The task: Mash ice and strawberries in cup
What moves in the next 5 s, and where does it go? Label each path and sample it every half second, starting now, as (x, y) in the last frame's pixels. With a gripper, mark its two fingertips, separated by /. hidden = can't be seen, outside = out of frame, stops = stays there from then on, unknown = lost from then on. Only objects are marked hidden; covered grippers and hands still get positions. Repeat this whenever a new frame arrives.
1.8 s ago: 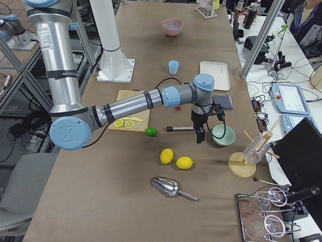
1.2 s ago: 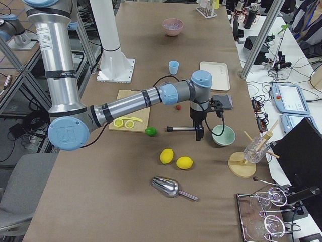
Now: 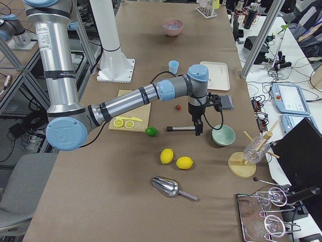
robot's left gripper: outside outside outside/(196, 1) (193, 9)/(191, 12) (184, 19)/(179, 21) (180, 20)/(173, 22) (179, 24)/(172, 26) (179, 26)/(171, 27) (178, 27)/(170, 28) stops

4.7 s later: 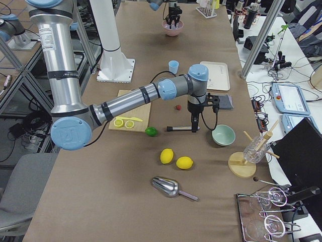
clear ice cube: (173, 27) (180, 28) (186, 28) (187, 34) (183, 43) (179, 51) (176, 57) (174, 60) hidden hidden hidden
robot's left gripper: (175, 28)/(171, 29) (178, 27)/(174, 28) (188, 26)/(184, 28) (190, 34)/(186, 35) (186, 43)/(182, 44) (180, 54)/(176, 55) (177, 60)/(173, 61) (177, 61)/(171, 63) (180, 57)/(173, 60) (190, 43)/(182, 45) (193, 30)/(186, 32)

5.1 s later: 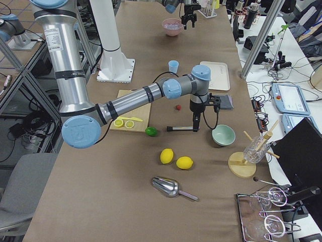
robot's left gripper: (193, 28)/(186, 30) (189, 20)/(181, 22) (185, 19)/(177, 21) (181, 23)/(172, 24) (176, 26)/(167, 27) (174, 27)/(166, 27) (173, 27)/(165, 27) (173, 27)/(165, 27) (172, 28)/(166, 28) (171, 28)/(168, 28) (173, 25)/(170, 25)

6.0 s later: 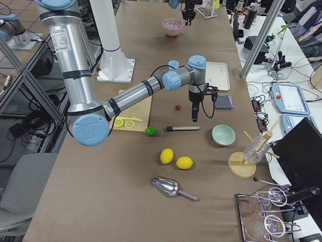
clear ice cube: (188, 24) (186, 33) (184, 42) (181, 50) (177, 58) hidden hidden hidden hidden hidden hidden
robot's left gripper: (190, 26)/(187, 26) (190, 31)/(187, 31) (185, 44)/(183, 44) (180, 54)/(177, 55) (178, 60)/(176, 61) (178, 62)/(175, 63) (177, 61)/(174, 62) (178, 56)/(170, 57) (187, 45)/(180, 48) (198, 24)/(192, 26) (202, 8)/(196, 10)
robot's right gripper: (196, 111)/(195, 121) (197, 110)/(195, 120) (196, 110)/(195, 120) (196, 110)/(195, 121) (196, 111)/(195, 121) (196, 110)/(195, 121) (196, 109)/(195, 120) (196, 108)/(195, 119) (196, 106)/(195, 117) (194, 100)/(194, 111) (191, 93)/(191, 104)

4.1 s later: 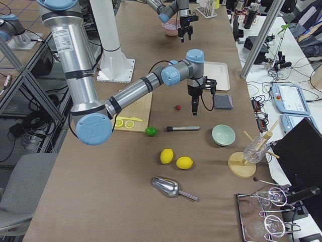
red strawberry: (178, 107) (178, 107) (178, 107) (178, 107) (178, 107) (178, 107) (178, 107) (178, 107) (178, 107) (179, 105) (185, 93)
robot's left gripper: (190, 41)/(183, 43) (199, 19)/(193, 21) (203, 4)/(196, 7) outside outside stops
robot's right gripper: (196, 104)/(195, 115) (193, 99)/(193, 109) (190, 91)/(191, 101) (185, 85)/(185, 95) (181, 91)/(178, 100) (180, 94)/(175, 101) (182, 101)/(177, 109) (182, 104)/(176, 111) (180, 105)/(175, 111) (179, 107)/(177, 109) (185, 98)/(183, 101)

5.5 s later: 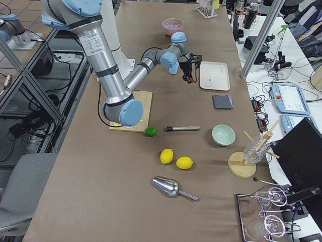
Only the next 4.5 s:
red strawberry: (191, 81) (184, 71) (178, 63) hidden hidden hidden hidden hidden hidden hidden
robot's right gripper: (191, 80)/(190, 83) (188, 66)/(188, 69) (177, 63)/(177, 66) (173, 62)/(174, 65) (173, 61)/(175, 64) (174, 60)/(175, 63) (174, 59)/(175, 63) (174, 55)/(178, 62) (180, 59)/(183, 69) (188, 80)/(189, 90)

